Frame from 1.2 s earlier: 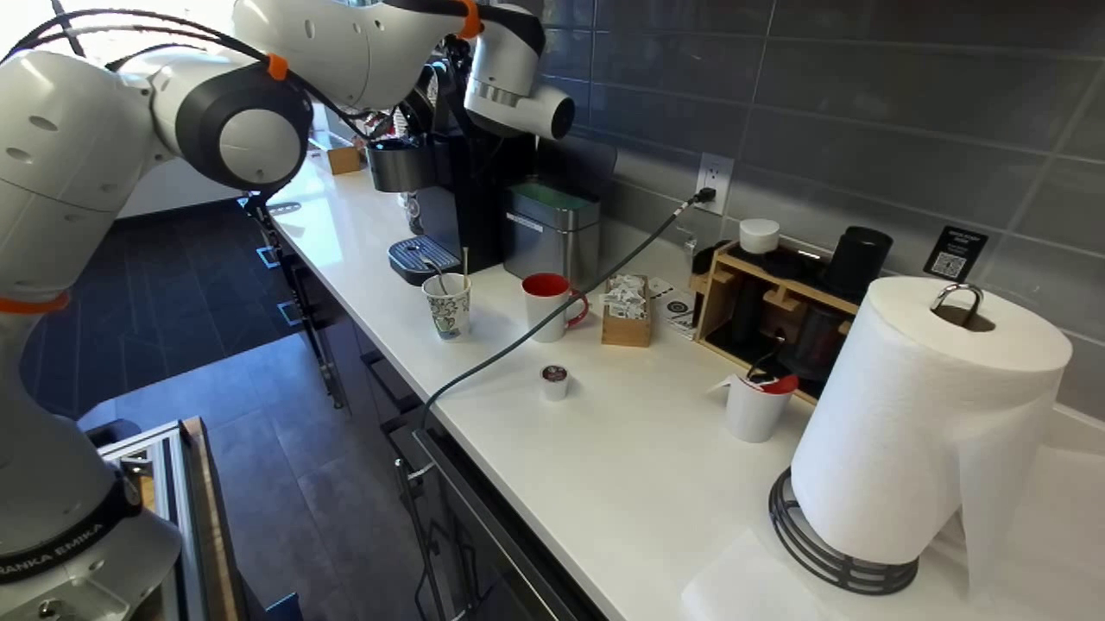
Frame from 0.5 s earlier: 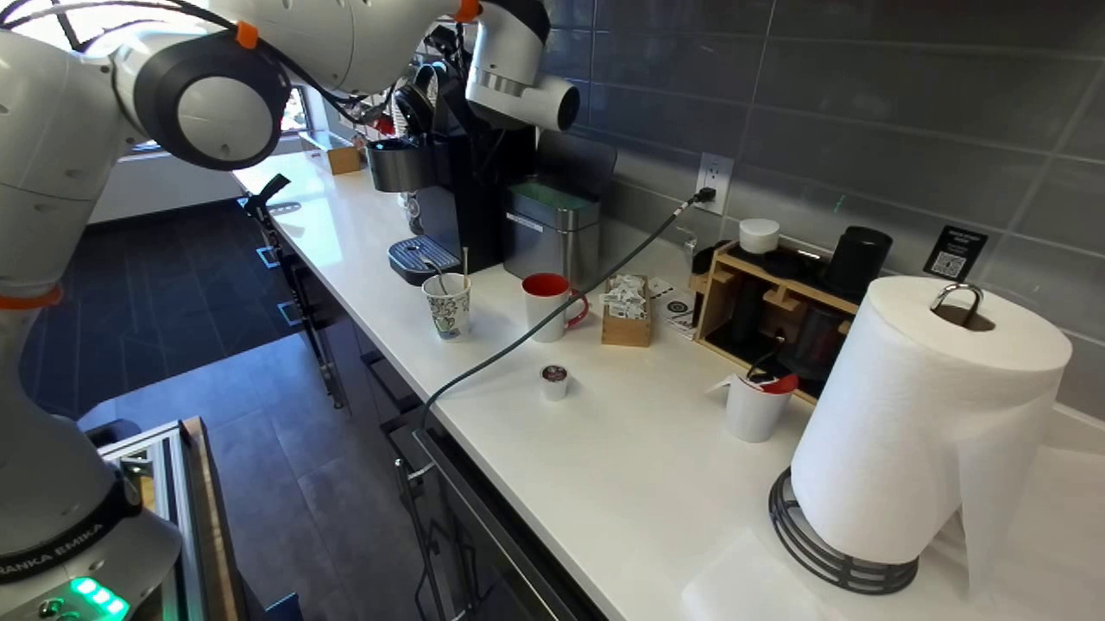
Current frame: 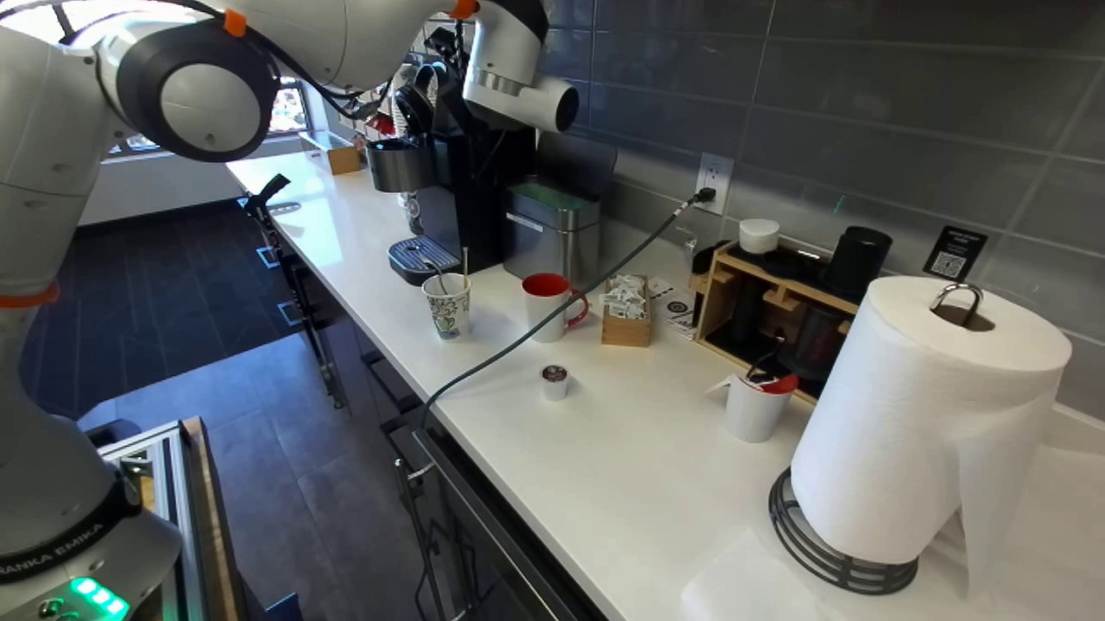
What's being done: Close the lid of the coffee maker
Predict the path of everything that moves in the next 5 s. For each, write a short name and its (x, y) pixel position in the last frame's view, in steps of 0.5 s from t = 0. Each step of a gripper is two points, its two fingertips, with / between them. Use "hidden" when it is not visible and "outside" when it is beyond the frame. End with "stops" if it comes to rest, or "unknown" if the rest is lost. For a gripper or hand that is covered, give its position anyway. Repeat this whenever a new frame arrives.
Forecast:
gripper: (450, 84)/(427, 46) (447, 86)/(420, 55) (424, 102)/(388, 80) (398, 113)/(359, 84) (391, 111)/(353, 77) (415, 108)/(379, 74) (457, 94)/(421, 63) (465, 85)/(428, 60) (457, 86)/(420, 64) (445, 85)/(409, 64) (441, 81)/(405, 59)

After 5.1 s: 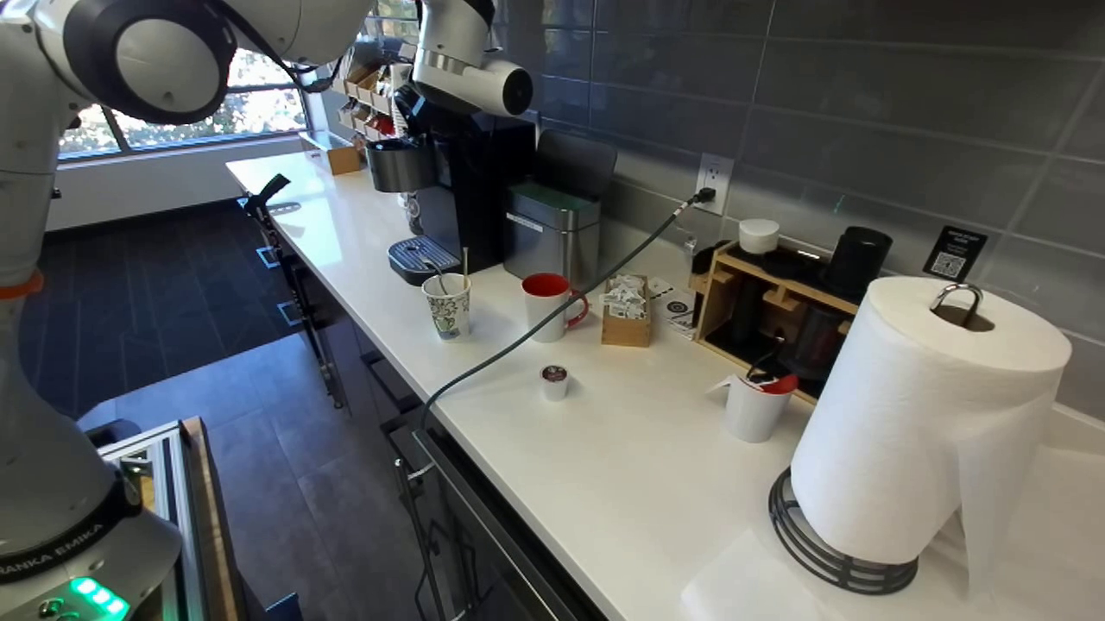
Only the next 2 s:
coffee maker lid: (420, 105) (411, 113) (402, 121) (398, 133) (397, 135)
gripper: (440, 81)/(404, 58) (412, 78)/(376, 54) (383, 99)/(345, 73) (360, 124)/(322, 95) (411, 99)/(367, 71)

